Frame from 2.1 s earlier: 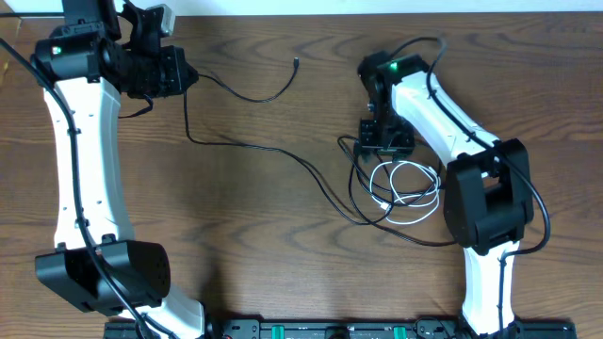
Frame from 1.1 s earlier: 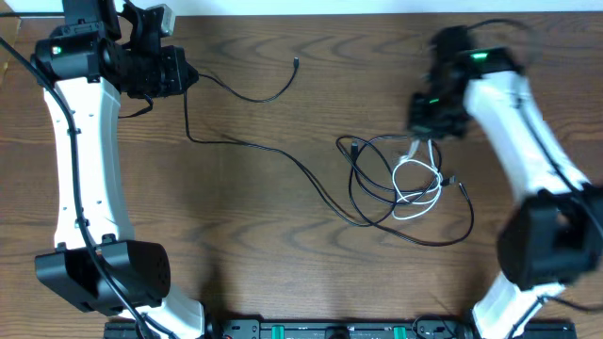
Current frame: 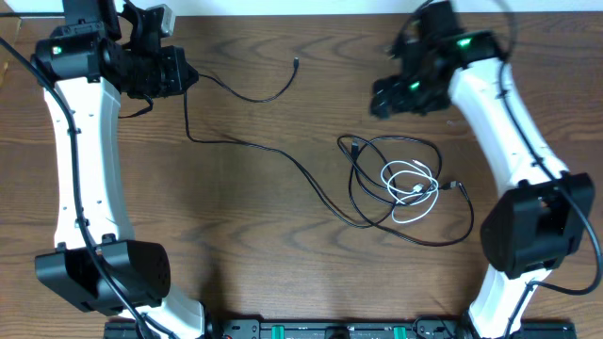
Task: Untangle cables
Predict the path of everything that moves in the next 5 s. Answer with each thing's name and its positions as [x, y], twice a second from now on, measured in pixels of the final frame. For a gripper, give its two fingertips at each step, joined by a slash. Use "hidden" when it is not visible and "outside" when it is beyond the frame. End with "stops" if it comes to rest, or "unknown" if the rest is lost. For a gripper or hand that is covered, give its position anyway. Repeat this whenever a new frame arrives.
long black cable: [305, 160] [305, 160] [303, 159] [300, 157] [318, 137] [336, 116] [346, 101] [322, 109] [308, 110] [315, 110] [329, 126]
white cable: [411, 189] [411, 189] [407, 189] [399, 187] [394, 189] [389, 190] stops
robot's left gripper: [195, 77]/[196, 76] [194, 77]/[196, 76] [194, 77]/[196, 76] [194, 77]/[196, 76] [194, 74]/[196, 74] [264, 61]/[265, 61] [311, 72]/[312, 72] [288, 36]/[289, 35] [347, 78]/[348, 78] [389, 101]/[417, 110] [342, 83]/[375, 85]
robot's right gripper: [366, 114]/[403, 108] [326, 160]/[348, 149] [328, 166]/[344, 158] [329, 141]/[329, 141] [344, 25]/[344, 25] [352, 41]/[352, 41] [352, 55]/[352, 55] [312, 76]/[325, 67] [385, 68]/[407, 71] [435, 75]/[459, 82] [419, 71]/[448, 76]

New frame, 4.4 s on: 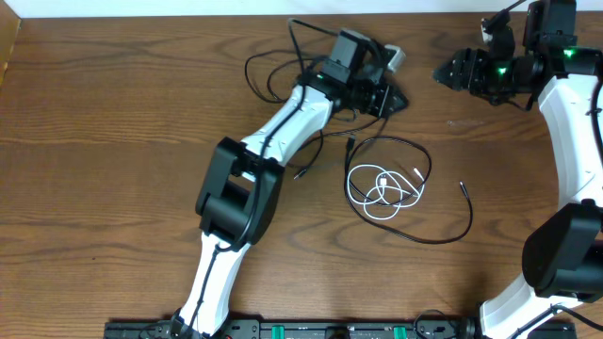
long black cable: [311, 105] [330, 127] [328, 121] [326, 129] [325, 137] [325, 139] [326, 149] [330, 99] [505, 93] [577, 110] [577, 103]
robot's left gripper: [398, 100]/[409, 104] [358, 91]/[389, 94] [222, 47]/[269, 44] [191, 55]/[238, 49] [191, 61]/[239, 56] [191, 62]/[239, 58] [191, 62]/[239, 58] [191, 62]/[239, 58] [191, 61]/[239, 58] [190, 54]/[239, 51] [190, 53]/[239, 50]
robot's right gripper: [435, 74]/[458, 82] [429, 73]/[457, 80] [358, 69]/[394, 62] [318, 108]/[347, 92] [308, 142]/[325, 141] [307, 141]/[328, 145] [314, 147]/[314, 147] [352, 31]/[352, 31] outside outside outside

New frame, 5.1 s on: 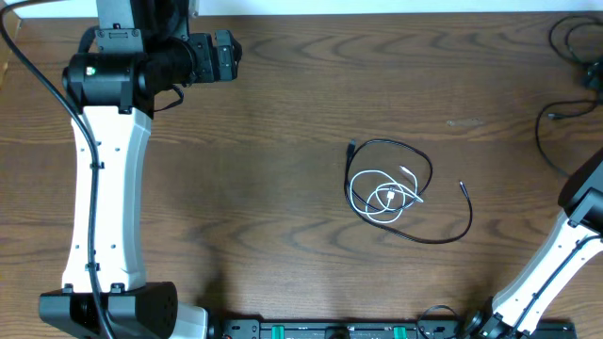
short black cable: [399, 192] [399, 192] [399, 192] [399, 192] [399, 192] [399, 192] [399, 192] [395, 192] [390, 191] [385, 190] [362, 171]
white cable: [384, 195] [384, 195] [384, 195] [384, 195] [384, 195] [384, 195] [384, 195] [385, 176] [386, 153] [386, 129] [347, 109]
robot's left gripper: [190, 53]/[239, 50] [190, 53]/[239, 50] [206, 63]/[254, 64] [273, 82]/[319, 94] [346, 144]/[370, 173] [380, 175]/[393, 208] [391, 180]/[403, 214] [396, 189]/[404, 215] [400, 200]/[400, 201] [407, 93]/[408, 95] [372, 23]/[374, 25]
robot's right gripper: outside outside [550, 41]/[601, 57] [539, 50]/[589, 66] [539, 51]/[588, 67] [536, 55]/[585, 72] [532, 61]/[579, 78] [532, 62]/[579, 78] [531, 62]/[579, 78] [524, 59]/[569, 76] [467, 59]/[511, 67]

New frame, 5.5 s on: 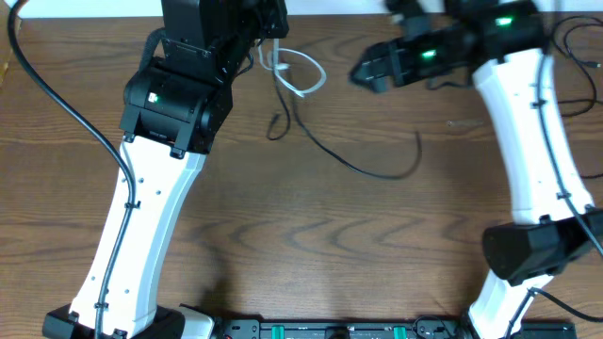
short black cable: [328, 134] [311, 128] [307, 113] [358, 102] [364, 107] [369, 115] stops
white cable: [288, 66] [275, 62] [287, 40] [279, 51] [211, 96] [266, 55] [253, 105] [281, 95] [286, 118] [299, 124] [288, 136]
robot's left gripper: outside outside outside outside outside outside [260, 2]/[262, 2] [280, 30]/[282, 30] [298, 50]/[299, 51] [282, 106]/[284, 106] [258, 125]/[260, 126]
robot's right gripper: [345, 79]/[380, 69] [268, 100]/[298, 91] [315, 100]/[316, 100] [388, 93]/[388, 93] [383, 113]/[383, 113] [376, 123]/[403, 123] [313, 91]/[333, 88] [298, 76]/[321, 82] [290, 91]/[315, 100] [328, 93]/[356, 102] [313, 105]/[342, 111]

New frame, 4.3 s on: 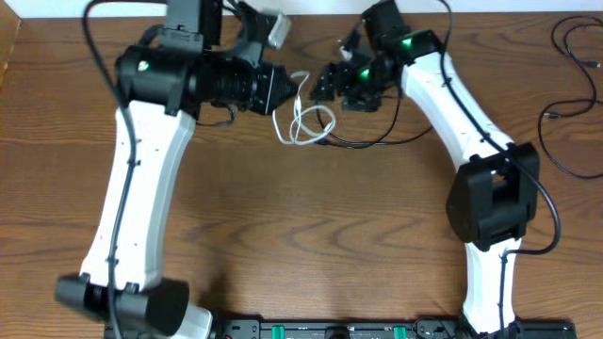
white cable: [303, 119] [293, 131] [282, 144] [271, 156] [270, 156] [269, 154] [269, 153] [269, 153] [266, 158] [292, 154] [318, 151]
robot's left gripper: [293, 91]/[294, 91] [261, 113]/[262, 113] [265, 143]/[266, 143] [255, 164]/[283, 163] [251, 162]/[285, 161] [231, 128]/[275, 129] [191, 128]/[234, 119] stops
robot's right gripper: [313, 96]/[341, 105] [322, 99]/[350, 106] [302, 117]/[332, 120] [313, 126]/[347, 127] [305, 137]/[339, 136] [298, 134]/[331, 134] [282, 149]/[313, 144] [284, 155]/[307, 150] [296, 166]/[296, 166] [295, 150]/[295, 150] [357, 95]/[357, 95]

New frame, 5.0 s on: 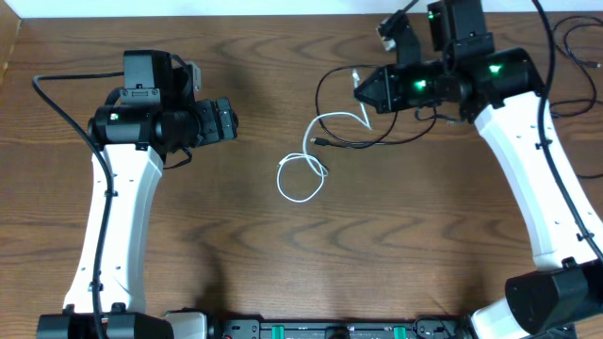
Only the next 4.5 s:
white cable: [318, 151] [311, 167] [308, 179] [308, 179] [307, 179] [310, 178] [313, 177] [332, 154] [416, 119] [509, 121]
robot's right gripper: [357, 95]/[357, 95] [340, 129]/[340, 129] [311, 180]/[312, 179] [298, 190]/[318, 177] [306, 170]/[326, 155] [318, 169]/[331, 159] [333, 169]/[333, 168] [317, 176]/[317, 176] [428, 76]/[428, 76] outside

